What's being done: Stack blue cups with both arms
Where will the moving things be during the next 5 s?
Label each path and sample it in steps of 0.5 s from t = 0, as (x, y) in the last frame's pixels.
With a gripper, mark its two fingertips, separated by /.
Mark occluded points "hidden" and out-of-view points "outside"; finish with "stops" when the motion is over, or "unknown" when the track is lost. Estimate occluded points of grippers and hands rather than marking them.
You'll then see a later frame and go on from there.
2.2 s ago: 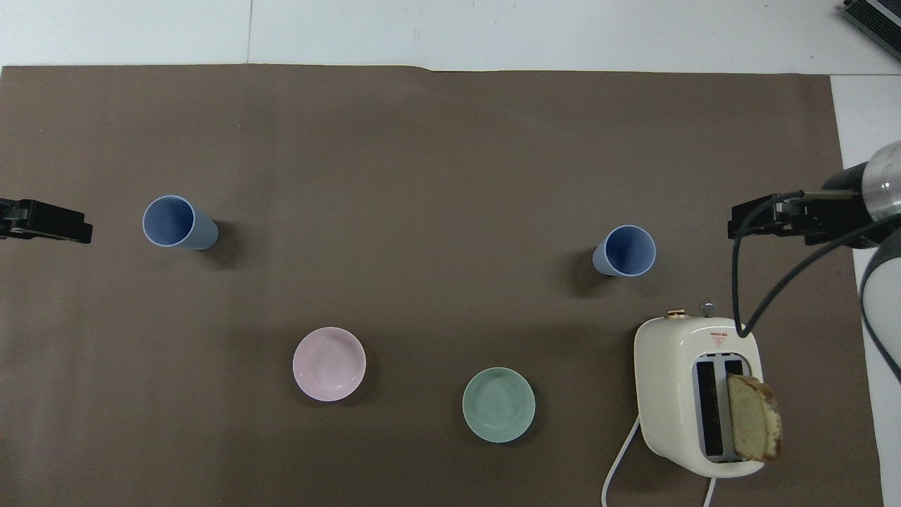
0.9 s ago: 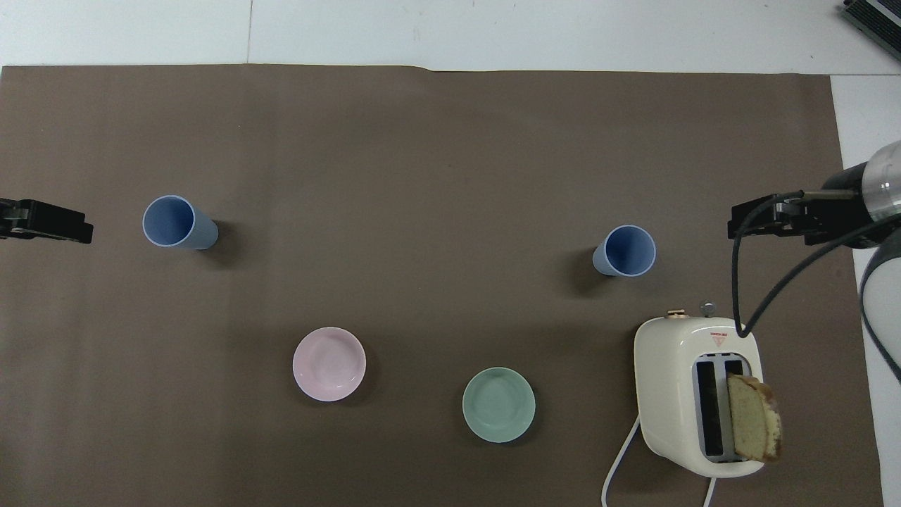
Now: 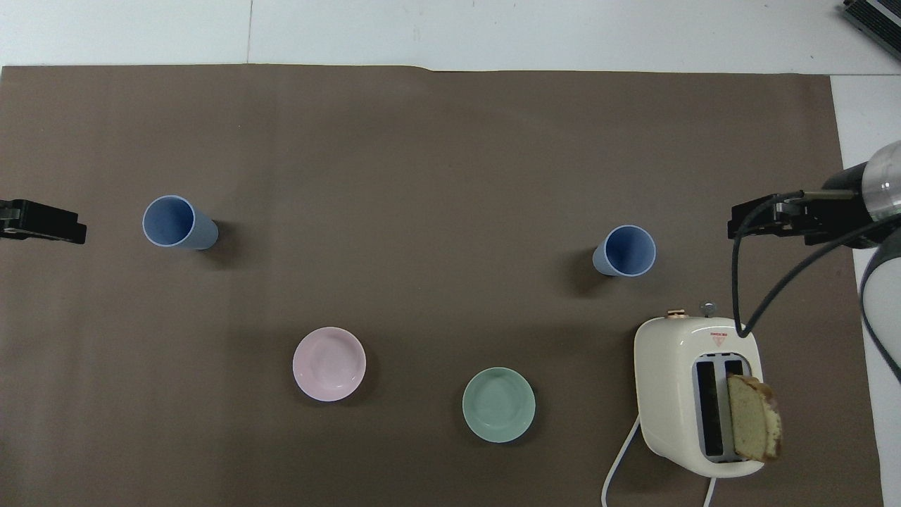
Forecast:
blue cup: (179, 224) (179, 224) (179, 224) (179, 224) (179, 224) (179, 224) (179, 224) (180, 224) (181, 217) (190, 210) (284, 208)
robot's left gripper: (75, 233)/outside (75, 231)/outside (91, 227)/(14, 221) (120, 226)/(51, 218) (143, 228)/(80, 221) (171, 225)/(115, 220) (158, 218)/(122, 214) (161, 224)/(143, 221) (155, 210)/(153, 210) (214, 201)/(212, 200) (297, 218)/(294, 218)

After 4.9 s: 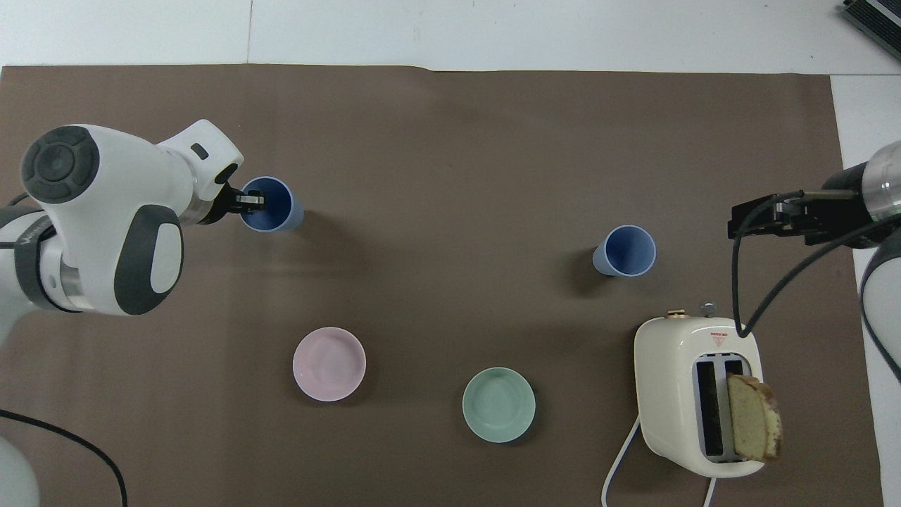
blue cup: (272, 204) (362, 234) stops
blue cup: (625, 252) (625, 252) (625, 252) (625, 252) (625, 252) (625, 252) (626, 249) (629, 239) (623, 201) (557, 188) (475, 177)
robot's left gripper: (285, 215)/(283, 215) (341, 235)/(337, 235) (362, 232)/(319, 235) (290, 219)/(231, 221) (156, 212)/(82, 210) (99, 230)/(21, 223) (84, 231)/(5, 225) stops
robot's right gripper: (804, 237)/(732, 231) (804, 237)/(732, 231) (805, 237)/(733, 231) (791, 230)/(721, 225) (718, 229)/(659, 226) (688, 242)/(635, 239) (667, 250)/(632, 248) (649, 244)/(646, 244) (652, 208)/(649, 207) (555, 195)/(553, 194) (487, 192)/(484, 191)

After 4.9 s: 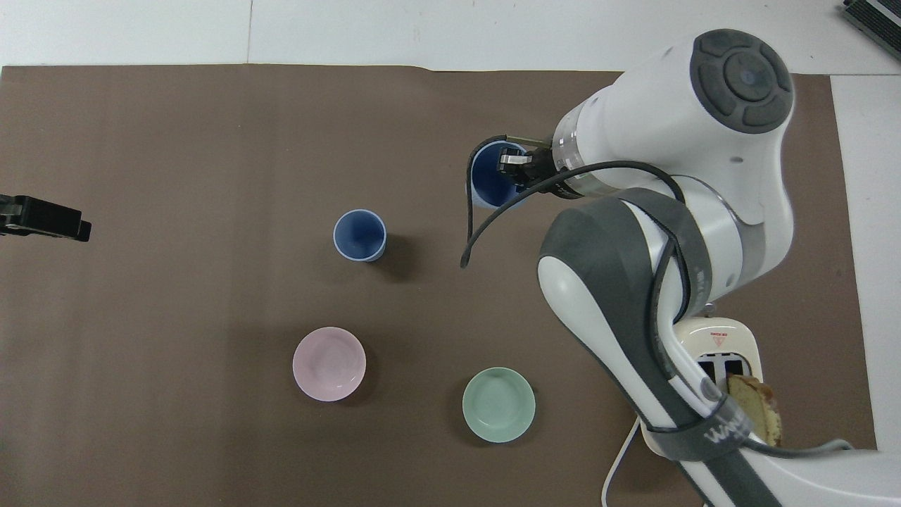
blue cup: (503, 175) (402, 185) (368, 209) (348, 225) (352, 229) stops
robot's right gripper: (504, 189)/(501, 188) (435, 197)/(432, 196) (393, 211)/(390, 210) (374, 234)/(371, 234) (382, 234)/(379, 234) (388, 240)/(386, 240) (392, 234)/(383, 233) (416, 233)/(365, 226) (496, 198)/(433, 189) (619, 181)/(549, 178) (729, 180)/(653, 179)

